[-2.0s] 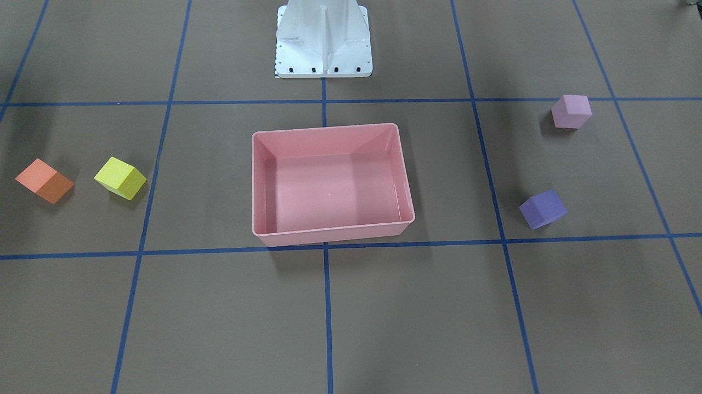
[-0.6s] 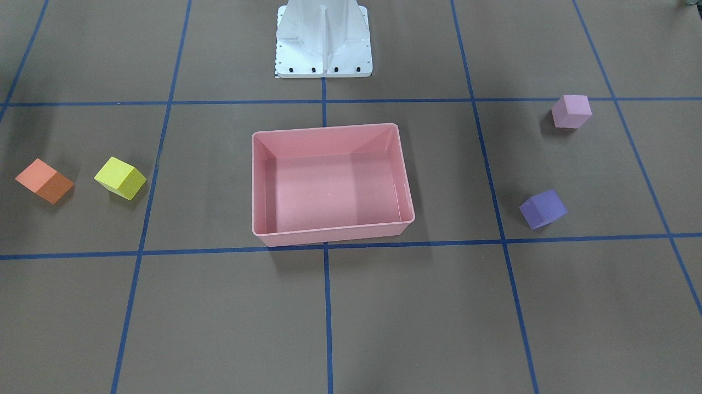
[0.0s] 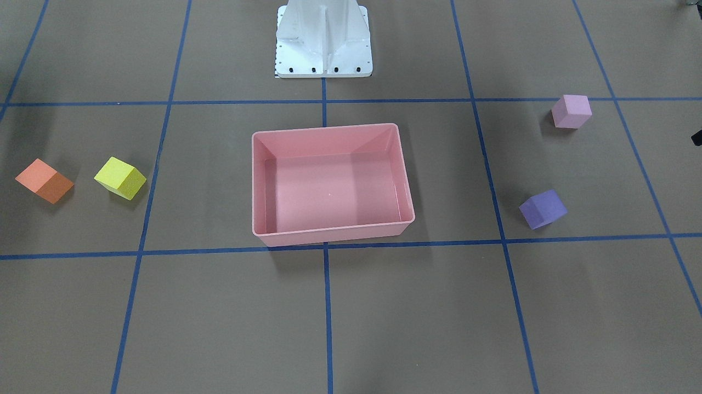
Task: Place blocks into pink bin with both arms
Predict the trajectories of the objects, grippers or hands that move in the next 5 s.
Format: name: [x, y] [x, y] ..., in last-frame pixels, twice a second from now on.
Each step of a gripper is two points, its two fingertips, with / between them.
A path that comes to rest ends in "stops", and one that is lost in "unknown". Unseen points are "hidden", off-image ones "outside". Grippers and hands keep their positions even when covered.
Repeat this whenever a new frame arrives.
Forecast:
light pink block: [571, 112] [571, 112] [571, 112] [571, 112] [571, 112] [571, 112] [571, 112] [571, 112] [560, 114] [533, 117] [506, 120]
robot's left gripper: outside/[696, 144] [693, 142]/[657, 138] [646, 137]/[613, 135] [628, 120]/[596, 117] [609, 116]/[577, 111] [595, 113]/[563, 107] [589, 112]/[557, 106] [586, 112]/[557, 108] [579, 111]/[558, 107] [574, 109]/[553, 105] [531, 122]/[511, 120]

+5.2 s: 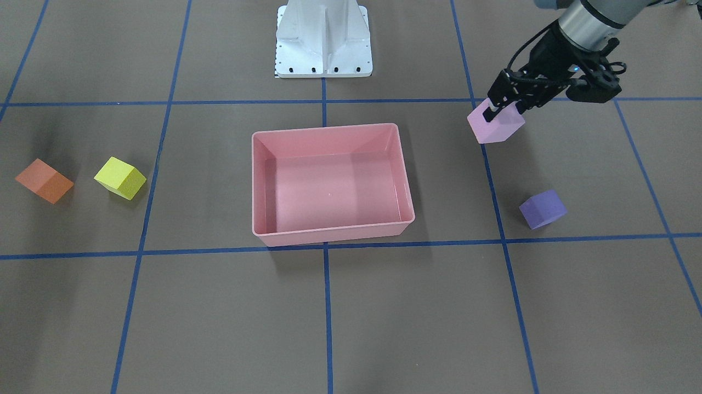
light pink block: [496, 121] [448, 123] [400, 125] [385, 127] [381, 129] [379, 130] [378, 131] [377, 131] [367, 132] [354, 134] [338, 146]
yellow block: [121, 178] [121, 178] [121, 178] [119, 174] [116, 168] [116, 165] [119, 165] [121, 164] [117, 164] [111, 163] [143, 159]
robot's left gripper: [507, 121]/[486, 120] [448, 114]/[426, 115] [407, 123]/[384, 124] [392, 126]/[369, 128] [392, 127]/[369, 130] [392, 129]/[369, 131] [390, 129]/[367, 131] [389, 129]/[366, 132] [384, 127]/[361, 129] [366, 130]/[342, 132] [365, 127]/[326, 130]
robot's right gripper: outside [69, 188]/[31, 187] [108, 188]/[72, 183] [123, 184]/[88, 177] [129, 179]/[94, 173] [135, 180]/[100, 174] [141, 175]/[105, 170] [144, 169]/[109, 164] [134, 162]/[110, 159] [126, 163]/[102, 160] [124, 161]/[101, 160]

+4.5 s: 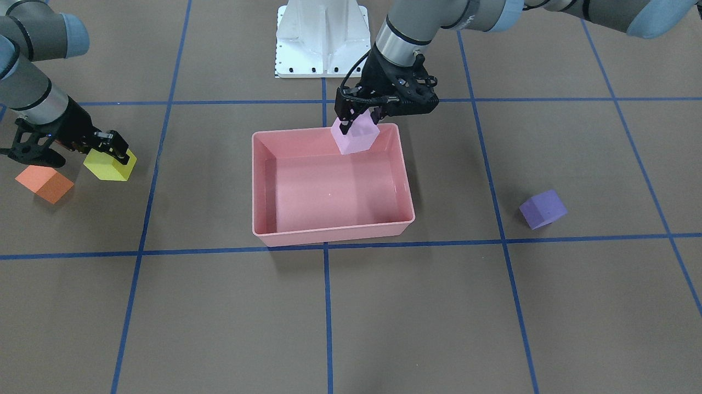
light pink block: [354, 134] [339, 145] [323, 157] [315, 163] stops
yellow block: [110, 163] [141, 159] [173, 154] [218, 156] [271, 163] [311, 166] [350, 169] [358, 183] [359, 193] stops
robot's left gripper: [367, 130]/[343, 132] [365, 128]/[326, 130] [384, 140]/[345, 143] [465, 174]/[420, 179] [573, 195]/[525, 200] [605, 199]/[560, 205] [598, 204]/[558, 212] [569, 200]/[532, 211] [562, 205]/[525, 215] [565, 207]/[529, 217] [566, 207]/[531, 216]
robot's right gripper: [126, 163]/[102, 160] [124, 161]/[101, 160] [173, 154]/[149, 155] [239, 153]/[212, 155] [293, 159]/[266, 162] [342, 164]/[314, 167] [370, 166]/[343, 170] [382, 166]/[344, 170] [391, 161]/[350, 167] [395, 159]/[354, 165] [396, 158]/[354, 164]

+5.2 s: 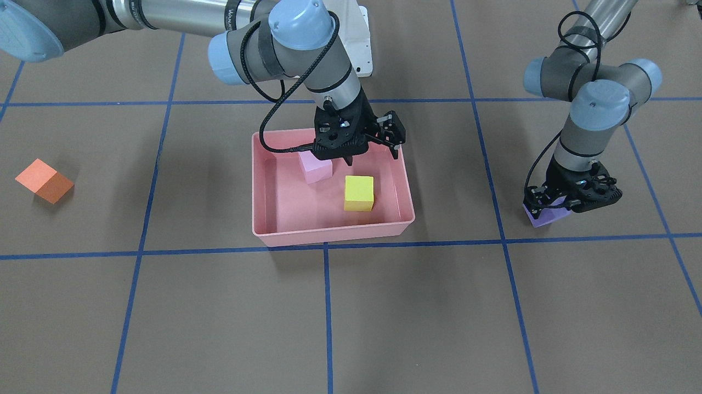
purple block: [547, 208] [549, 205] [537, 199] [493, 190] [446, 179] [362, 162] [341, 163] [323, 165] [307, 170] [296, 185] [286, 200]
robot's left gripper: [565, 208]/[532, 216] [562, 209]/[539, 215] [565, 201]/[540, 208] [523, 195]/[501, 203] [464, 177]/[443, 185] [378, 158]/[356, 166] [349, 159]/[326, 167] [332, 161]/[308, 169] [325, 166]/[302, 174] [321, 164]/[298, 171] [326, 158]/[288, 170]
robot's right gripper: [395, 159]/[353, 165] [394, 160]/[351, 167] [376, 163]/[330, 170] [252, 182]/[204, 182] [109, 212]/[57, 214] [20, 209]/outside [7, 193]/outside [16, 179]/outside [45, 171]/[3, 197] [54, 169]/[14, 195] [52, 171]/[13, 196]

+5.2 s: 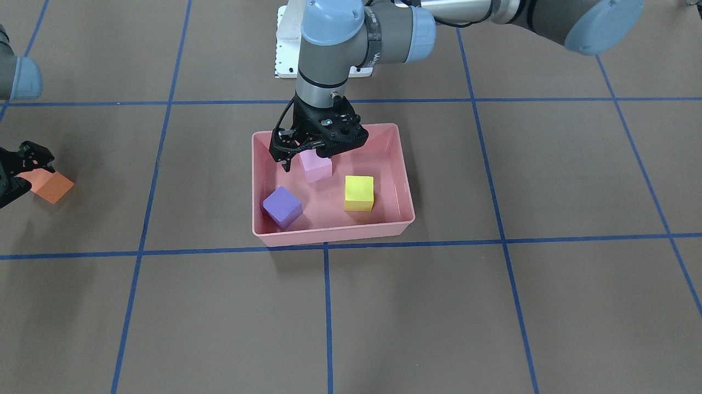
orange block: [45, 181] [45, 181] [47, 180] [49, 179] [52, 178] [52, 178] [52, 178] [52, 178] [52, 178] [52, 178] [60, 178]
robot's left gripper: [326, 157]/[287, 169] [325, 156]/[286, 168] [327, 158]/[287, 170] [327, 159]/[288, 171] [330, 157]/[289, 169] [335, 160]/[293, 170] [346, 160]/[305, 171] [350, 160]/[310, 171] stops
robot's right gripper: [51, 171]/[12, 195] [53, 168]/[16, 191] [59, 165]/[23, 188] [63, 166]/[38, 182] [50, 163]/[34, 174] [21, 169]/[21, 169] [32, 166]/[14, 177] [42, 157]/[4, 184] [56, 155]/[21, 182] [60, 159]/[26, 184] [63, 165]/[38, 184]

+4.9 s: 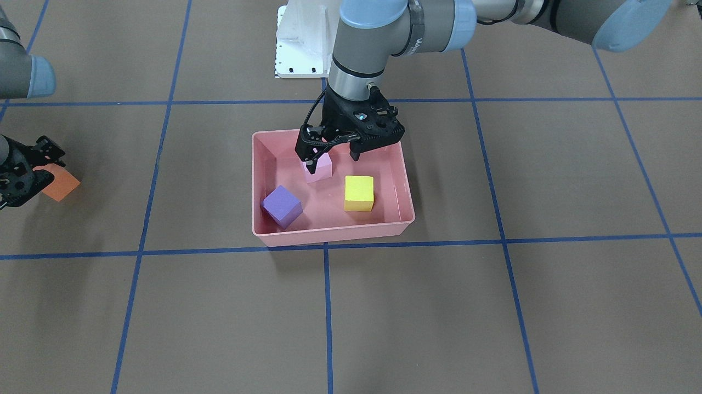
orange block: [52, 178] [92, 178] [133, 178] [184, 177] [270, 172] [291, 182] [311, 193] [326, 200] stops
robot's left gripper: [351, 160]/[311, 171] [380, 154]/[337, 158] [504, 175]/[456, 174] [650, 187]/[595, 183] outside/[675, 177] outside outside outside outside outside outside
robot's right gripper: [63, 163]/[33, 186] [68, 162]/[44, 177] [108, 167]/[80, 177] [203, 164]/[173, 171] [285, 157]/[257, 162] [315, 146]/[270, 153] [249, 157]/[200, 162] [108, 169]/[52, 180] outside outside outside

